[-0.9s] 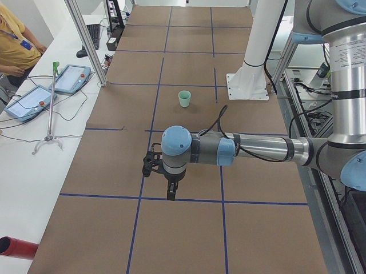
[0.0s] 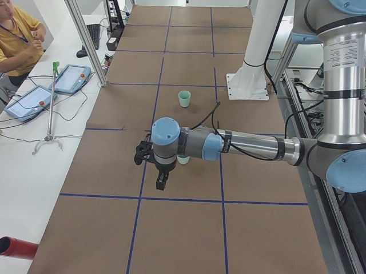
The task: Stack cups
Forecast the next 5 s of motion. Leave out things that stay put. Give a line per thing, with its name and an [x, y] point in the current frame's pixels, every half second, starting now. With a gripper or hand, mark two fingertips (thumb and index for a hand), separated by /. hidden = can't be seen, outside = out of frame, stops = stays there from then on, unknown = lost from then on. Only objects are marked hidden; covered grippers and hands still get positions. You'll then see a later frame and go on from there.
light green cup: [183, 156] [183, 156] [183, 155] [182, 155] [182, 154] [179, 131] [177, 108] [177, 92] [183, 90] [183, 93] [184, 96]
robot gripper: [160, 190]/[163, 184] [166, 172]/[168, 167] [171, 168]/[173, 163] [177, 164]/[178, 159] [182, 161]/[183, 156] [181, 136]/[182, 132] [179, 112]/[182, 108] [181, 94]/[184, 90] [186, 91]/[189, 87] [187, 93]/[190, 89] [186, 96]/[189, 92]
hand on the left: [39, 41]/[43, 49] [60, 45]/[65, 49] [61, 45]/[66, 49] [61, 45]/[66, 49] [61, 45]/[66, 49] [58, 41]/[62, 45] [54, 37]/[59, 41] [55, 38]/[60, 42] [63, 45]/[68, 50] stops
hand on the right: [33, 34]/[34, 38] [57, 42]/[59, 47] [59, 43]/[61, 47] [60, 42]/[62, 47] [60, 42]/[62, 47] [56, 39]/[58, 45] [53, 37]/[54, 42] [53, 37]/[55, 42] [60, 42]/[62, 47] stops

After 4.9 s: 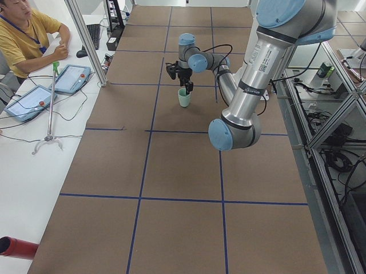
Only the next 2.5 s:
robot gripper: [188, 94]/[191, 90] [177, 105]/[179, 101] [165, 130]/[167, 125] [159, 166]/[162, 161] [165, 186]/[168, 180] [171, 206]/[174, 200]
hand on the left: [63, 45]/[68, 50] [63, 45]/[68, 50] [63, 45]/[68, 50] [61, 48]/[67, 51] [57, 57]/[63, 57] [53, 67]/[60, 62]

